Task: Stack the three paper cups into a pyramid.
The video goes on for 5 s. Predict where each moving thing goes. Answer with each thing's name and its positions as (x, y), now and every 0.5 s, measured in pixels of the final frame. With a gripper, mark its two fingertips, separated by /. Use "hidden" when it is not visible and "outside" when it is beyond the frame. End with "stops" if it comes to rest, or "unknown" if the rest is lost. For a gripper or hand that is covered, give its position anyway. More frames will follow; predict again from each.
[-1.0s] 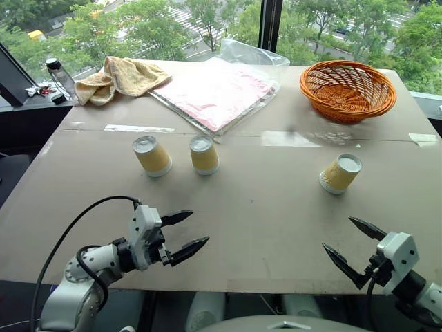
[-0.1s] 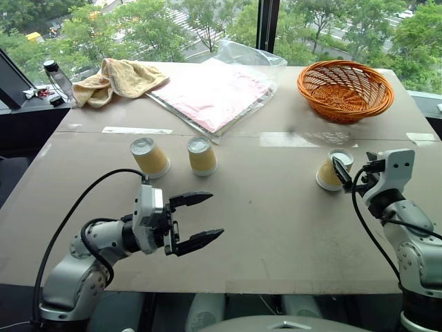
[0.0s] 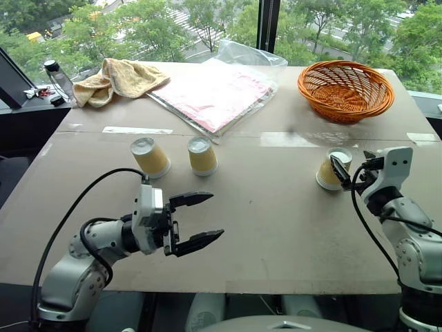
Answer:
yellow paper cup: (333, 169) (334, 174) (325, 177) (303, 179) (290, 183) (277, 186) stops
yellow paper cup: (202, 156) (202, 156) (202, 156) (202, 156) (202, 156) (202, 156) (224, 165) (245, 185) (241, 186) stops
yellow paper cup: (151, 157) (151, 157) (151, 157) (151, 157) (151, 157) (151, 157) (151, 157) (151, 157) (151, 157) (151, 157) (167, 151)
left gripper: (214, 194)/(224, 230) (216, 195)/(227, 232) (213, 197)/(223, 233) (205, 189)/(217, 221) (199, 163)/(215, 186) (193, 137)/(213, 152) (218, 147)/(236, 163) (244, 165)/(258, 187) (207, 156)/(220, 178) (167, 147)/(187, 161) (158, 134)/(181, 143)
right gripper: (330, 156)/(363, 151) (324, 159)/(356, 154) (312, 166)/(340, 158) (294, 176)/(315, 160) (288, 190)/(310, 162) (282, 205)/(304, 165) (298, 219)/(326, 183) (309, 232)/(338, 196) (301, 230)/(327, 190) (291, 232)/(312, 186) (289, 234)/(308, 187)

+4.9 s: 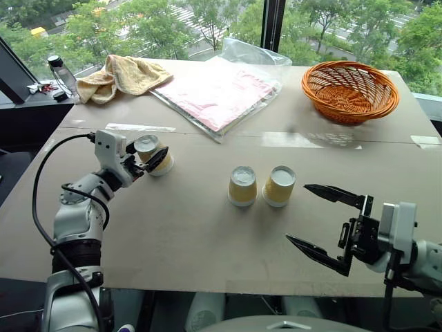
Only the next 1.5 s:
yellow paper cup: (154, 155) (218, 136) (262, 156) (268, 160)
left gripper: (144, 139)/(168, 147) (211, 114)/(231, 129) (266, 130)/(280, 156) (277, 136)/(287, 167)
right gripper: (285, 234)/(303, 185) (303, 232)/(329, 192) (320, 246)/(351, 210) (323, 249)/(355, 214)

